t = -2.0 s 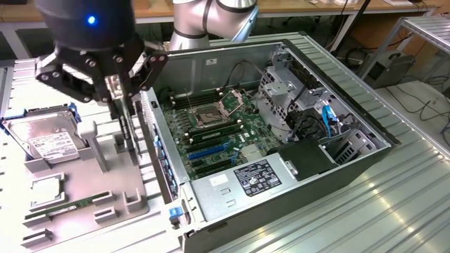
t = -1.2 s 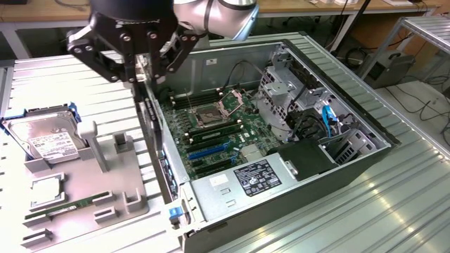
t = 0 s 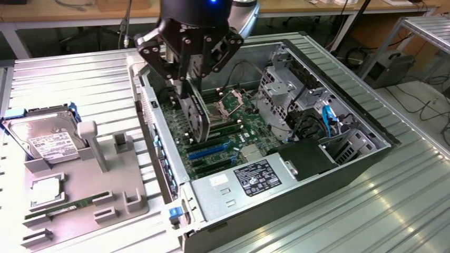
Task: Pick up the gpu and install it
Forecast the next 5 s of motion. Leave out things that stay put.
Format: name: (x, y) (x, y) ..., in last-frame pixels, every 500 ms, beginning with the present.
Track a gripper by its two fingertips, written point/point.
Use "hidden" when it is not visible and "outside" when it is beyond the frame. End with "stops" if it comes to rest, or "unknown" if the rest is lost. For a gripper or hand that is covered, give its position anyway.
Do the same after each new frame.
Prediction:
graphics card with black fan: (193, 101) (208, 101) (221, 101) (234, 101) (239, 100) stops
gripper: (195, 92)/(184, 94) (209, 93)/(199, 95) (225, 94)/(216, 96) (239, 94)/(231, 95) (245, 93)/(238, 95) stops

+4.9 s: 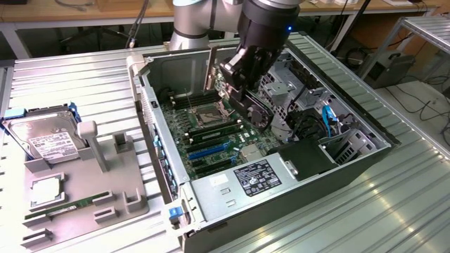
graphics card with black fan: (238, 100) (237, 100) (236, 101) (235, 101) (234, 103) (233, 104) (232, 105) (232, 107) (231, 108) stops
gripper: (244, 94)/(239, 98) (244, 95)/(239, 99) (243, 96)/(239, 101) (242, 97)/(239, 102) (241, 99)/(238, 105) (240, 100)/(238, 106) (239, 102)/(238, 108) (238, 103)/(238, 109) stops

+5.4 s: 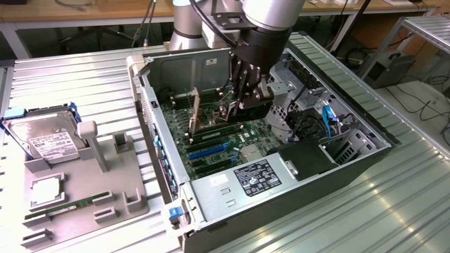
graphics card with black fan: (231, 112) (224, 117) (217, 121) (214, 124) (214, 127) (213, 128) (211, 131) (209, 135) (208, 137) (206, 140) (206, 141)
gripper: (236, 107)/(239, 113) (230, 110)/(233, 117) (222, 115)/(225, 122) (219, 119)/(222, 125) (218, 122)/(221, 129) (217, 124)/(220, 130) (215, 126)/(218, 132) (213, 130)/(216, 136) (212, 133)/(215, 139) (210, 136)/(213, 142) (209, 138)/(212, 144)

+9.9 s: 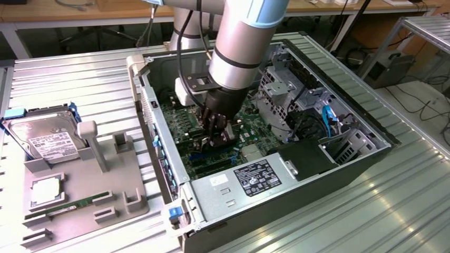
gripper: (206, 141)/(210, 148) (207, 134)/(211, 142) (209, 129)/(211, 134) stops

